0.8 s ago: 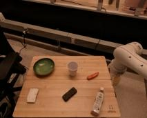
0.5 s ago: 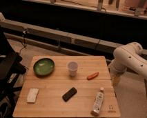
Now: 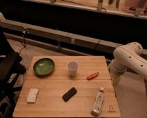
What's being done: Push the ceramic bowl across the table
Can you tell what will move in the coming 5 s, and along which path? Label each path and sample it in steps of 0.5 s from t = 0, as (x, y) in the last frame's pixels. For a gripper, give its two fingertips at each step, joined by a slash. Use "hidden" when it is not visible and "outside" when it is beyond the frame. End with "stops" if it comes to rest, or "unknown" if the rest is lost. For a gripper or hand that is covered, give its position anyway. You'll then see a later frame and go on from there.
robot's right gripper: (114, 85)/(110, 68) (114, 85)/(110, 68) (114, 85)/(110, 68) (113, 83)/(109, 67) (113, 82)/(108, 66) (111, 82)/(107, 65) (111, 81)/(106, 65) (110, 80)/(105, 64) (108, 79)/(103, 63) (106, 78)/(100, 62) (102, 77)/(95, 62)

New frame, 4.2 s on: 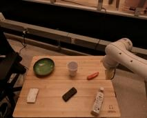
robot's right gripper: (107, 79)/(102, 63) (104, 78)/(98, 62) (101, 77)/(94, 61) (97, 76)/(89, 61) (94, 75)/(86, 60) (91, 74)/(83, 60) (88, 73)/(79, 59) (85, 73)/(75, 59) (81, 72)/(72, 58) (78, 71)/(68, 58) (75, 70)/(65, 57)

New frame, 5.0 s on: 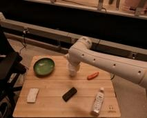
robot's right gripper: (75, 70)/(65, 57) (72, 69)/(63, 58) (68, 67)/(62, 60) (64, 64)/(63, 62) (62, 64)/(61, 63) (59, 64)/(58, 63) (58, 64)/(57, 63) (57, 64)/(56, 63) (55, 64)/(54, 63) (51, 65)/(50, 64) (51, 65)/(50, 64)

